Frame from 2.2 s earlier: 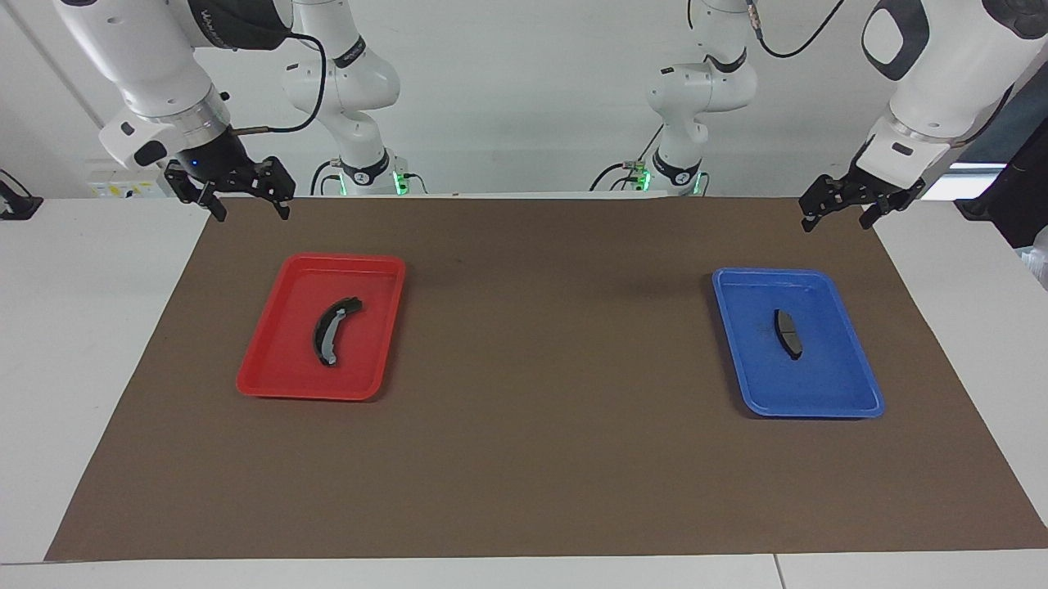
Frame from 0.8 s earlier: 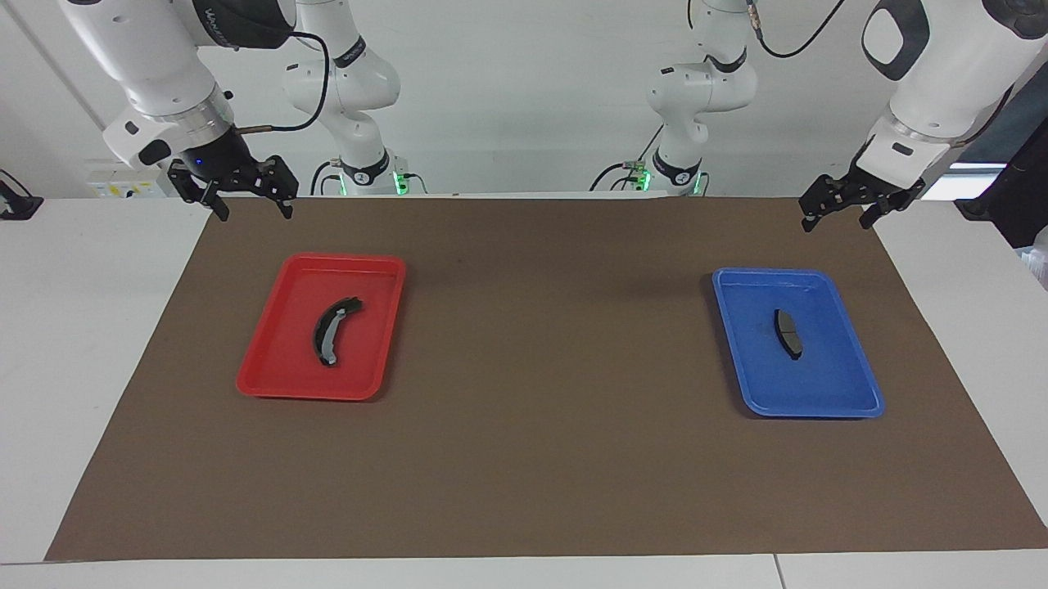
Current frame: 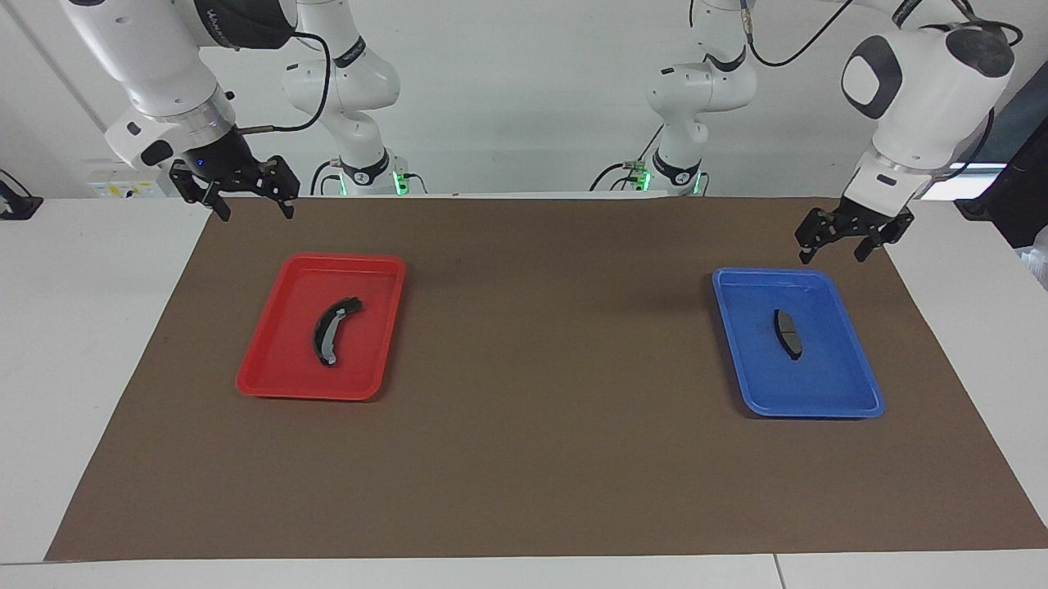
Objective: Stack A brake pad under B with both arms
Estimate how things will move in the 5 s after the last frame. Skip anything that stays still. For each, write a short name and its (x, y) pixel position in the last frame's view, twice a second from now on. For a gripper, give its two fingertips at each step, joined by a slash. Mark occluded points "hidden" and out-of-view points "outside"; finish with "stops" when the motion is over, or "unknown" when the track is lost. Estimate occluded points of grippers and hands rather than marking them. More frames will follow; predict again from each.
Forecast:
small dark brake pad: (788, 334) (788, 334) (788, 334) (781, 333) (749, 332) (696, 329) (631, 330) (568, 330) stops
robot's left gripper: (811, 258)/(862, 255) (795, 302)/(840, 302) (771, 330)/(809, 330) (783, 331)/(801, 330) (783, 327)/(802, 328) (687, 325)/(707, 325) (584, 323)/(602, 323) (558, 327)/(579, 327) (588, 332)/(632, 328) (726, 315)/(773, 309) (816, 250)/(866, 243)

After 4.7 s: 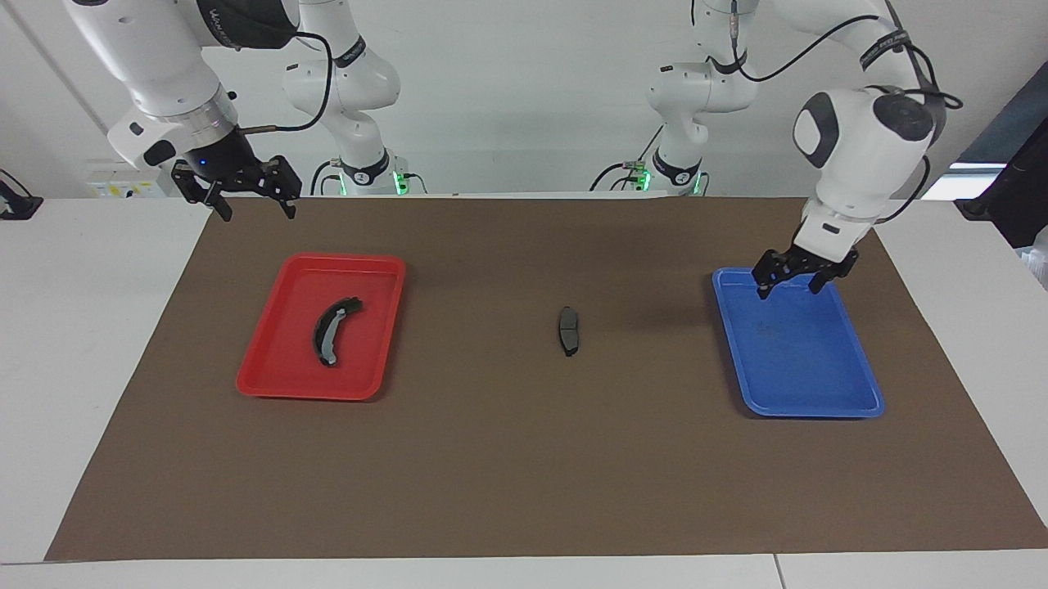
curved black and grey brake pad: (334, 330) (334, 330) (334, 330) (334, 330) (334, 330) (336, 330) (377, 321) (455, 304) (537, 305) (557, 320) (567, 324)
robot's left gripper: (770, 292)/(818, 286) (825, 233)/(877, 225) (820, 215)/(873, 210) stops
robot's right gripper: (231, 216)/(289, 214) (247, 241)/(304, 238) (296, 301)/(343, 303) (310, 322)/(352, 326) (313, 326)/(349, 330) (322, 328)/(341, 330) (342, 319)/(362, 320) (445, 303)/(466, 300) (524, 309)/(545, 306) (540, 322)/(559, 321) (551, 325)/(570, 323)

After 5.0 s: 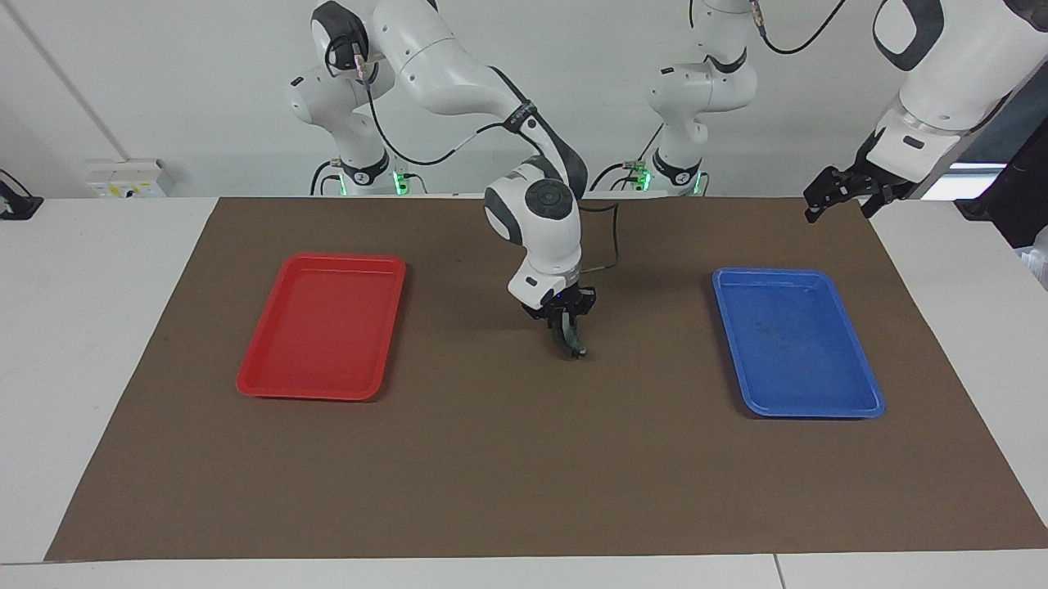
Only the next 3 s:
robot's right gripper: (551, 326)/(570, 324) (551, 330)/(570, 328) (551, 331)/(571, 329) (547, 323)/(590, 319) (428, 315)/(479, 319) (259, 258)/(314, 265) (181, 196)/(237, 200)

